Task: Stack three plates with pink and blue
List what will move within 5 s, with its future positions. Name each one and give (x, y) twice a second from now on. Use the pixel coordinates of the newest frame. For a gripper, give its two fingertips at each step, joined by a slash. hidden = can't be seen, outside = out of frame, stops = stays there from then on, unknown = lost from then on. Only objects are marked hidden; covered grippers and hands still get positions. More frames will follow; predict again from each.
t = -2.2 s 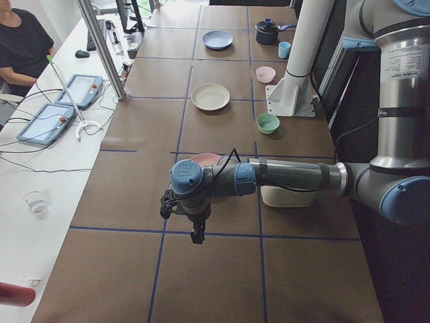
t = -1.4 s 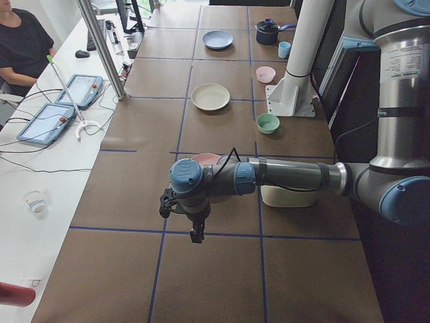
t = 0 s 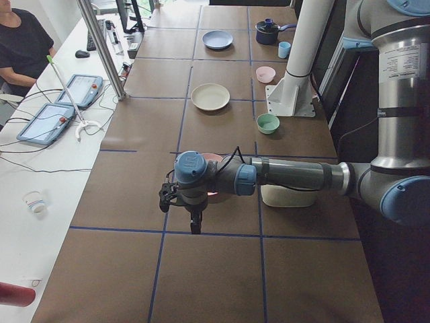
pink plate: (208, 174) (208, 174) (208, 174) (208, 174) (208, 173) (202, 149) (194, 121) (192, 101) (200, 96) (208, 92) (209, 94)
robot's left gripper: (198, 229)/(199, 205) (203, 210)/(202, 190) (208, 204)/(206, 186) (208, 203)/(206, 186) (208, 197)/(207, 192) (212, 182)/(211, 180) (201, 143)/(201, 142) (202, 108)/(202, 107) (211, 102)/(211, 101) (215, 102)/(215, 102) (217, 105)/(214, 98)

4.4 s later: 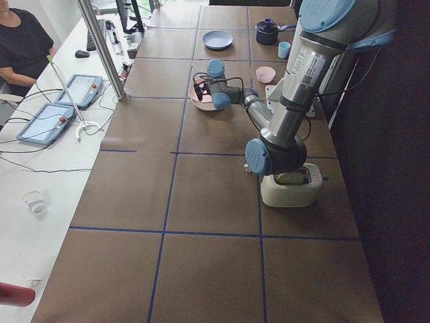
blue plate: (218, 39) (218, 39) (218, 39) (218, 39) (218, 39) (218, 39) (217, 39) (216, 39) (211, 36) (204, 32) (198, 33)
robot's left gripper: (215, 102)/(214, 102) (216, 105)/(215, 99) (217, 107)/(212, 93) (212, 103)/(207, 89) (215, 104)/(212, 89) (217, 106)/(214, 91) (215, 113)/(213, 98) (211, 129)/(210, 113) (202, 154)/(204, 138) (191, 187)/(197, 169) (188, 211)/(194, 190)
robot's right gripper: outside outside outside (214, 9)/(215, 4) (215, 23)/(216, 19) (217, 32)/(219, 28) (217, 34)/(219, 30) (218, 33)/(218, 33) (217, 31)/(217, 31) (210, 24)/(210, 24) (201, 26)/(201, 26)

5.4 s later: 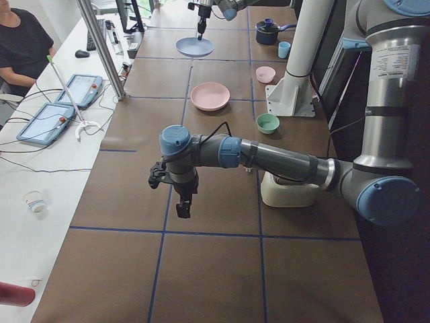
blue plate: (195, 46) (202, 68) (208, 81) (212, 89) (211, 92) stops
robot's left gripper: (188, 217)/(195, 195) (187, 229)/(193, 206) (187, 235)/(194, 211) (187, 235)/(194, 211) (186, 235)/(193, 211) (185, 234)/(192, 210) (187, 236)/(193, 212) (192, 246)/(196, 221) stops
robot's right gripper: (199, 41)/(199, 41) (204, 60)/(204, 60) (213, 74)/(214, 73) (215, 77)/(215, 76) (214, 77)/(214, 77) (212, 77)/(213, 75) (205, 66)/(207, 60) (202, 48)/(202, 41) (204, 28)/(203, 22) (211, 13)/(209, 7) (219, 5)/(218, 0)

